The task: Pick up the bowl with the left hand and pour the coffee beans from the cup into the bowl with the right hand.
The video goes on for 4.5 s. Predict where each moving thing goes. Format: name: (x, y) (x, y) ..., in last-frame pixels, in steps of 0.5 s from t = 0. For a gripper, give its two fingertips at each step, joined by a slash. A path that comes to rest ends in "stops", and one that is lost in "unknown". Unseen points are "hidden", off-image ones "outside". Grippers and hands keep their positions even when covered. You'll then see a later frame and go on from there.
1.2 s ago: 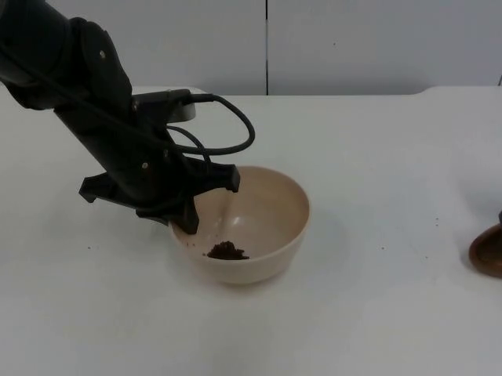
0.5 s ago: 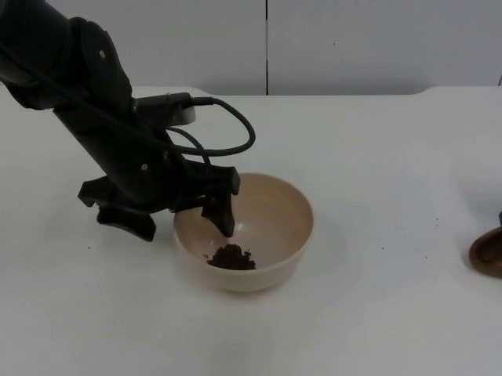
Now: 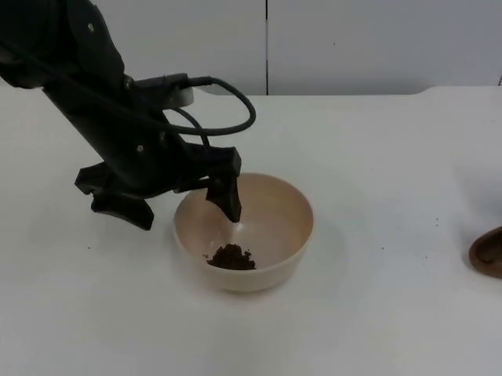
robot's left gripper: (161, 223)/(229, 217) (112, 114)/(188, 120) outside/(123, 1) outside outside outside outside outside outside outside

